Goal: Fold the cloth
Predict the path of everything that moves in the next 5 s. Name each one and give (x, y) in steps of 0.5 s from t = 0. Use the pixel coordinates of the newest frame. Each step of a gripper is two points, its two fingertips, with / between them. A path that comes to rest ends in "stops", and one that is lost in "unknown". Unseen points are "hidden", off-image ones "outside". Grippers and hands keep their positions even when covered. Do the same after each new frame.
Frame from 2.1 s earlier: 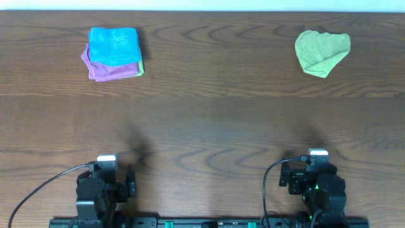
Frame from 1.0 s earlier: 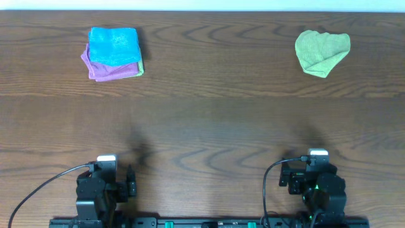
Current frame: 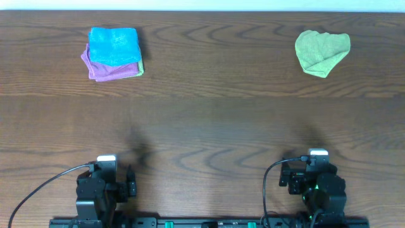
green cloth: (321, 52) (321, 52) (321, 52) (321, 52) (321, 52) (321, 52) (321, 52) (321, 51) (301, 61) (234, 82) (200, 95)
robot's right gripper: (283, 159)/(316, 159) (305, 129)/(341, 136) (329, 62)/(365, 72) (336, 51)/(366, 63) (324, 59)/(347, 69) (320, 57)/(337, 67) (324, 63)/(327, 65) (328, 59)/(328, 59) (304, 53)/(304, 53) (225, 62)/(225, 62) (228, 81)/(232, 78)

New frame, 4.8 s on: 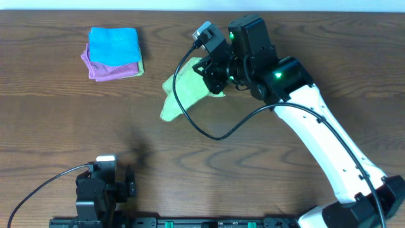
green cloth: (189, 87) (215, 107) (219, 110) stops
robot's left gripper: (95, 168)/(128, 166) (95, 168)/(128, 166) (99, 156)/(132, 156) (127, 133)/(154, 131) (148, 131)/(165, 113) (171, 135)/(185, 114) (185, 139)/(201, 118) (188, 140)/(203, 119) (188, 141)/(203, 119) (190, 143)/(206, 123) (189, 145)/(204, 126)
robot's right gripper: (195, 69)/(196, 67) (277, 77)/(307, 74) (272, 92)/(296, 94) (268, 103)/(288, 107) (266, 102)/(285, 107) (262, 106)/(277, 113) (260, 103)/(271, 109) (256, 105)/(263, 107) (261, 107)/(261, 107) stops

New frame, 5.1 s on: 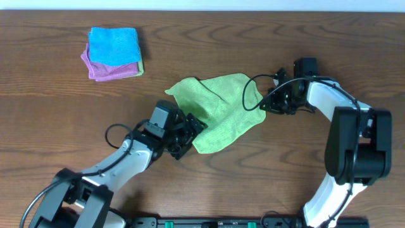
green cloth: (218, 110) (219, 109) (214, 93) (224, 64) (227, 46) (225, 57) (216, 80) (213, 96) (211, 108) (208, 112) (206, 106)
robot's left gripper: (192, 145)/(207, 126) (207, 135)/(209, 133) (192, 98)/(192, 97) (188, 45)/(188, 45) (191, 19)/(191, 18) (190, 57)/(190, 56) (182, 99)/(182, 99) (183, 121)/(183, 120) (180, 139)/(181, 139) (179, 138)/(179, 138) (176, 124)/(176, 123)
robot's right gripper: (261, 108)/(261, 108) (261, 108)/(261, 108) (266, 94)/(266, 94) (267, 51)/(267, 51) (275, 32)/(275, 32) (274, 58)/(274, 58) (271, 87)/(271, 87) (268, 118)/(268, 118) (265, 126)/(265, 126) (266, 129)/(266, 129) (261, 103)/(261, 103)

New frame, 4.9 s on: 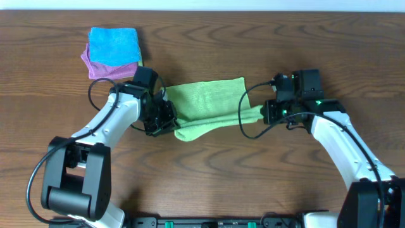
green cloth: (206, 107) (204, 99) (202, 96) (202, 95) (201, 94) stops
robot's left gripper: (177, 127)/(178, 127) (171, 108)/(172, 108) (169, 97)/(170, 96) (166, 89)/(167, 89) (152, 91)/(163, 81) (147, 93)/(160, 78) (164, 81)/(167, 79) (172, 88)/(172, 88) (172, 91)/(172, 91) stops
robot's right gripper: (262, 109)/(262, 109) (253, 93)/(253, 93) (251, 84)/(251, 84) (246, 84)/(246, 84) (245, 81)/(249, 80) (239, 87)/(254, 85) (239, 88)/(261, 92) (231, 101)/(248, 109) (232, 97)/(248, 106) (226, 94)/(238, 101) (230, 90)/(230, 90)

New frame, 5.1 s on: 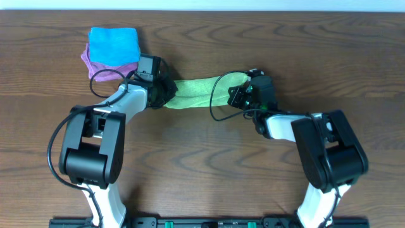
green cloth: (202, 91) (208, 91) (195, 95) (192, 96) (187, 97) stops
robot's left gripper: (174, 92)/(174, 92) (187, 94)/(187, 94) (188, 91)/(188, 91) (171, 87)/(172, 87) (161, 95)/(161, 94) (144, 93)/(144, 92) (134, 85)/(135, 85) (129, 85)/(129, 85) (127, 87)/(131, 83) (123, 88)/(141, 69) (136, 97)/(154, 77)
robot's right gripper: (230, 90)/(230, 90) (230, 77)/(230, 77) (203, 86)/(203, 86) (202, 88)/(202, 88) (191, 87)/(191, 87) (183, 92)/(183, 92) (175, 100)/(183, 97) (161, 113)/(171, 107) (154, 114)/(175, 100) (185, 86)/(210, 76) (257, 104)/(286, 101)

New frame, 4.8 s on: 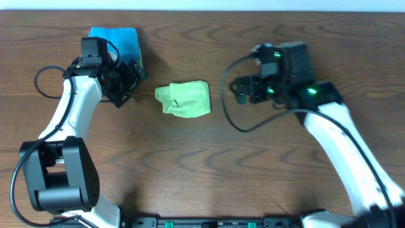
green cloth: (185, 99) (185, 99) (185, 99) (185, 99) (188, 97) (192, 92) (183, 70) (154, 33) (136, 28) (121, 31) (120, 38)
robot's left gripper: (131, 95)/(148, 75) (149, 108)/(167, 89) (159, 116)/(174, 96) (167, 115)/(179, 97) (171, 107)/(177, 97) (176, 96)/(177, 96) (180, 57)/(181, 56) (147, 20)/(148, 20) (118, 23)/(119, 22) (113, 27)/(114, 27) (107, 38)/(107, 37)
robot's right gripper: (234, 86)/(261, 80) (271, 133)/(300, 133) stops

